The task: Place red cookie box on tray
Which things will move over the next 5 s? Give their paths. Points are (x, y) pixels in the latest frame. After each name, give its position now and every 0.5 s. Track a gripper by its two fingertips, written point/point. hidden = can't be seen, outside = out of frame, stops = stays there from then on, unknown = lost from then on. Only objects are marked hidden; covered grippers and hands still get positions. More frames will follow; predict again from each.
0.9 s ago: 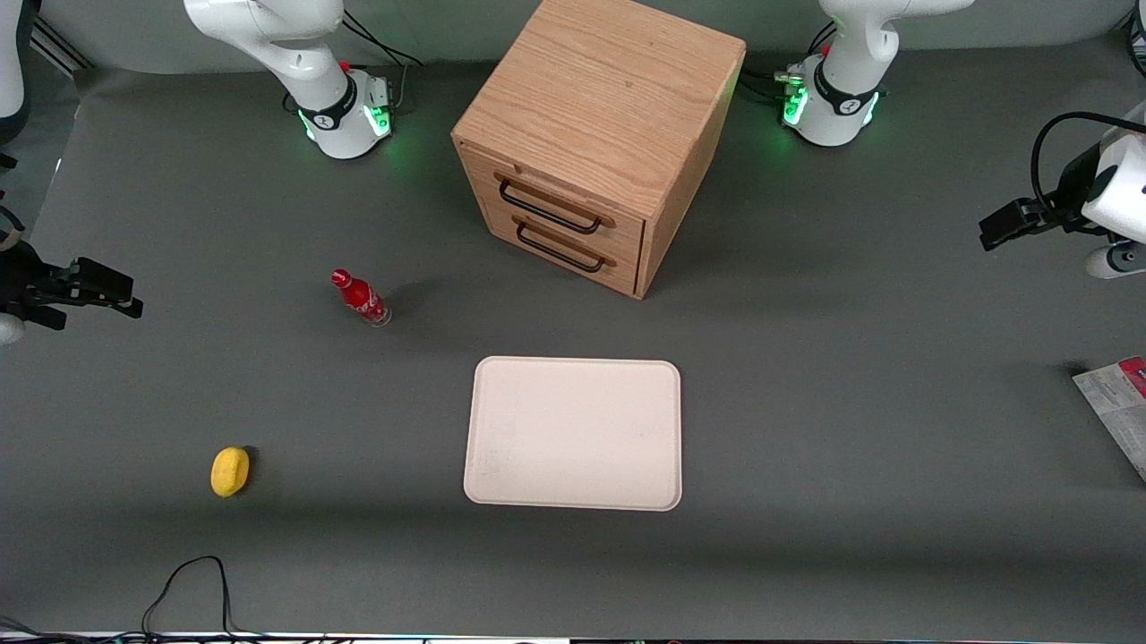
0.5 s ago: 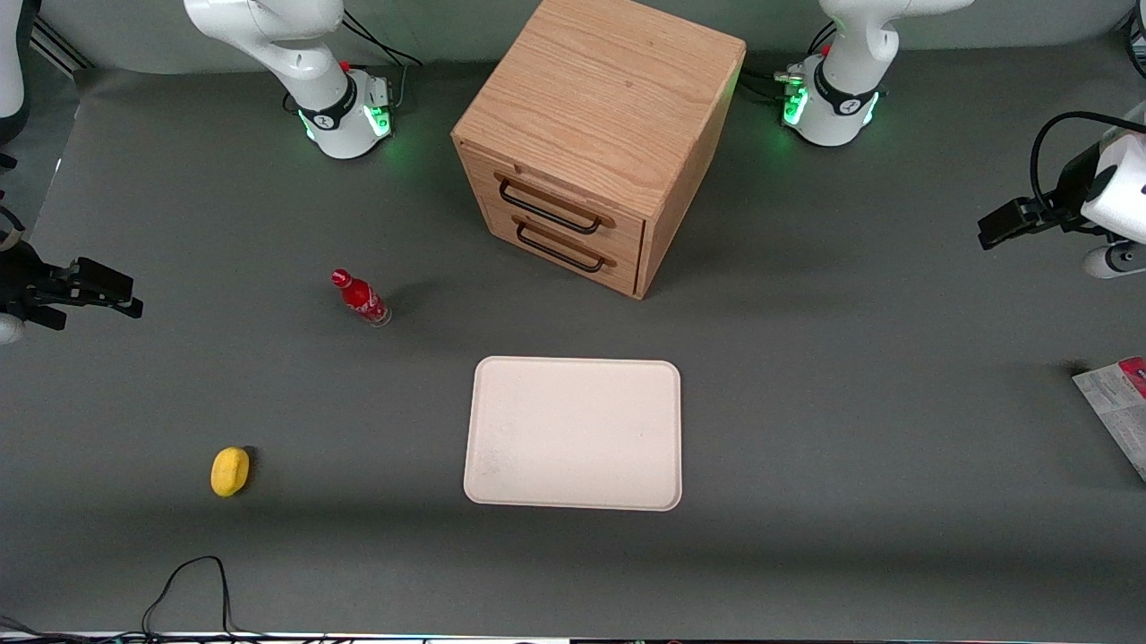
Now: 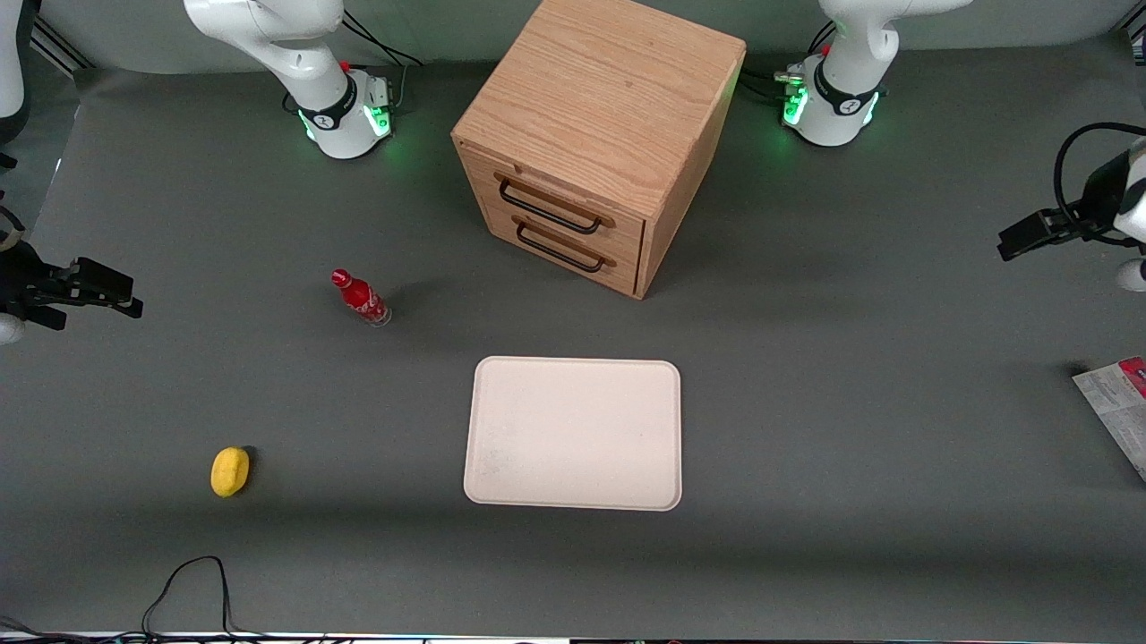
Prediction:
red cookie box: (1135, 415) (1135, 415) (1135, 415) (1135, 415) (1135, 415) (1135, 415) (1135, 415) (1137, 414) (1139, 401) (1144, 353) (1141, 315)
gripper: (1006, 254)/(1080, 235) (1131, 290)/outside outside outside outside (1137, 426)/outside (1142, 426)/outside outside outside outside outside

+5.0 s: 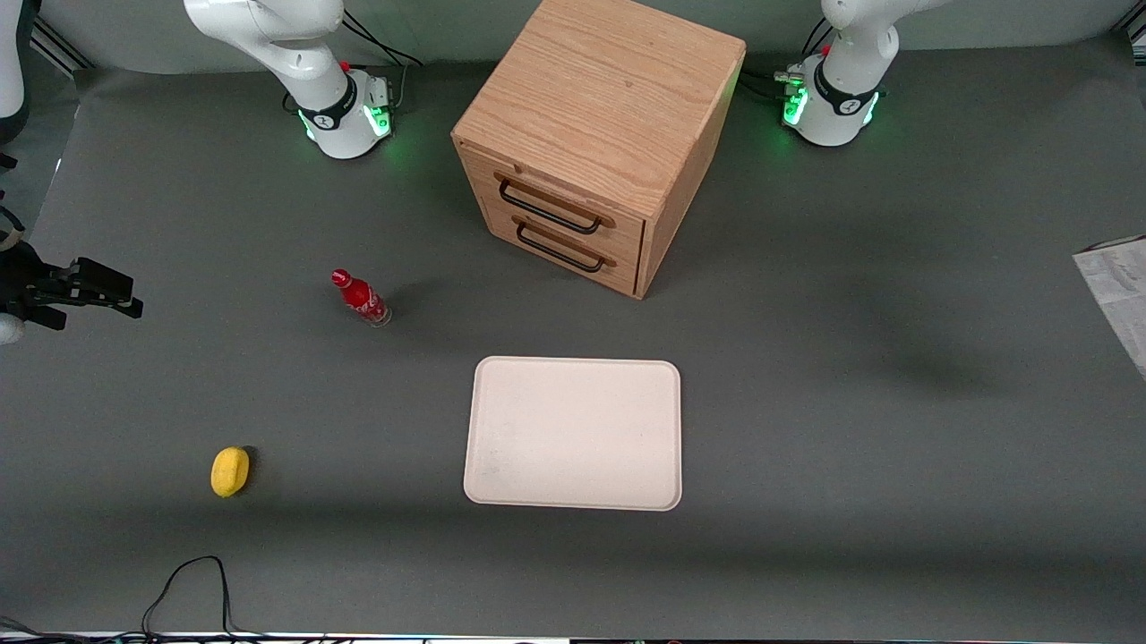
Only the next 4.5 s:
red cookie box: (1141, 315) (977, 343) (767, 369) (678, 393) (661, 413) (659, 417) stops
gripper: outside (959, 341)/(961, 340) (752, 360)/(754, 359) (666, 380)/(667, 379) (648, 405)/(650, 405) (652, 412)/(654, 412) (645, 416)/(658, 415) (626, 416)/(678, 413) (686, 417)/(743, 412) (826, 360)/(894, 354)

